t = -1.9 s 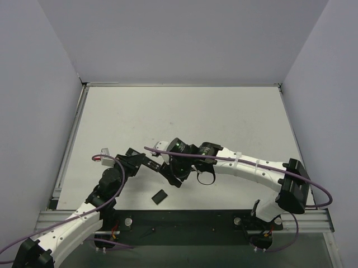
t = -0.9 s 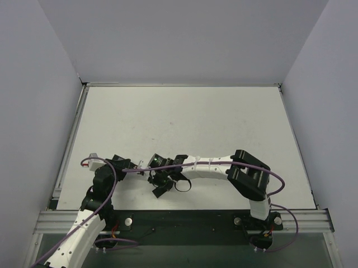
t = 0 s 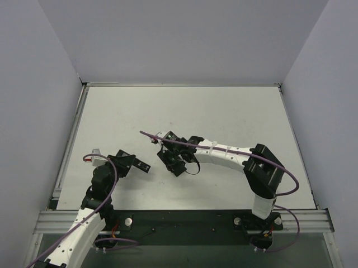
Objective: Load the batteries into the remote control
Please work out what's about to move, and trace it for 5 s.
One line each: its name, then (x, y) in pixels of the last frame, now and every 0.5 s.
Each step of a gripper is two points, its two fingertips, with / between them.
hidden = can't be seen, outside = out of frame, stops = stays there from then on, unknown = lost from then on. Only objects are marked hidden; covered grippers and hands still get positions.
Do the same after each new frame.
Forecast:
black remote control: (135, 162) (136, 162) (139, 166) (149, 164) stops
black battery cover: (179, 170) (177, 171) (183, 164) (193, 160) (194, 158) (189, 156) (177, 149) (169, 151) (167, 153) (166, 154) (164, 155)
robot's left gripper: (133, 158)/(134, 155) (134, 157)/(135, 155) (137, 158)/(138, 156) (152, 161)/(154, 159) (150, 161)/(158, 153) (139, 166)/(149, 157) (154, 150)/(156, 144) (166, 148)/(163, 143) (171, 147)/(166, 142) (172, 146)/(168, 142) (168, 144)/(165, 142)
robot's right gripper: (168, 169)/(171, 167) (172, 176)/(172, 175) (174, 167)/(174, 167) (186, 158)/(186, 158) (189, 156)/(189, 156) (184, 157)/(184, 157) (173, 154)/(173, 154) (167, 158)/(167, 158) (166, 158)/(166, 158) (166, 160)/(166, 160) (166, 162)/(166, 157)

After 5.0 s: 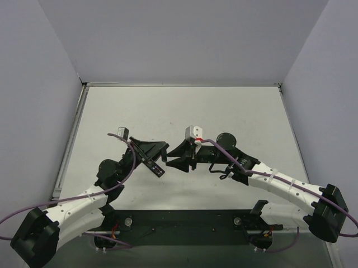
black remote control: (151, 164) (151, 164) (151, 164) (151, 164) (151, 164) (151, 164) (151, 164) (151, 164) (153, 165) (157, 168) (158, 169)
black battery cover: (164, 155) (160, 155) (161, 157) (163, 157) (176, 160) (183, 162) (185, 163) (187, 164) (187, 164) (187, 165) (184, 165)
robot's left gripper: (168, 144)/(165, 142) (159, 146)/(161, 142) (158, 151)/(161, 147) (157, 151)/(161, 146) (143, 156)/(152, 150) (134, 164)/(144, 158) (129, 154)/(141, 148) (134, 149)/(146, 144) (140, 156)/(151, 153) (140, 166)/(151, 163) (127, 156)/(139, 152)
robot's right gripper: (166, 162)/(166, 156) (160, 167)/(165, 155) (156, 161)/(164, 151) (161, 158)/(161, 157) (181, 150)/(181, 150) (181, 162)/(181, 162) (187, 162)/(193, 164) (194, 166)/(205, 164) (188, 165)/(197, 159) (189, 169)/(196, 161) (188, 170)/(193, 163)

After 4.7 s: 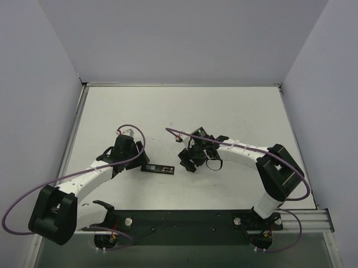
black battery cover: (187, 165) (182, 165) (177, 166) (172, 167) (170, 168) (168, 169) stops
robot's left gripper: (138, 164)/(149, 160) (121, 153)/(134, 148) (112, 150)/(126, 146) (93, 154)/(107, 149) (89, 155)/(104, 149) (89, 155)/(103, 149) (89, 155)/(103, 149) (89, 155)/(104, 149) (96, 153)/(111, 148) (126, 166)/(138, 162) (135, 168)/(147, 165)
robot's right gripper: (187, 169)/(194, 161) (188, 169)/(192, 163) (186, 166)/(189, 161) (173, 169)/(174, 163) (173, 172)/(173, 166) (172, 173)/(172, 167) (172, 172)/(173, 167) (172, 173)/(172, 165) (171, 171)/(174, 160) (174, 170)/(182, 165) (172, 170)/(179, 169)

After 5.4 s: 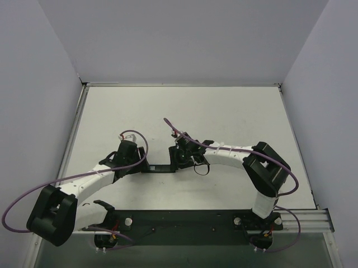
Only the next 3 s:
black remote control: (158, 169) (158, 169) (158, 169) (158, 169) (159, 169) (166, 169) (172, 169)
black battery cover: (167, 169) (167, 169) (167, 169) (167, 169) (169, 169) (175, 169) (181, 169)
robot's left gripper: (137, 169)/(149, 166) (138, 169)/(150, 166) (139, 168)/(151, 165) (142, 168)/(150, 166) (143, 168)/(152, 166) (153, 168)/(164, 166) (135, 149)/(150, 143)
robot's right gripper: (171, 169)/(177, 168) (170, 167)/(174, 166) (169, 168)/(174, 167) (170, 168)/(173, 167) (169, 168)/(172, 167) (179, 162)/(190, 160) (229, 135)/(248, 138)

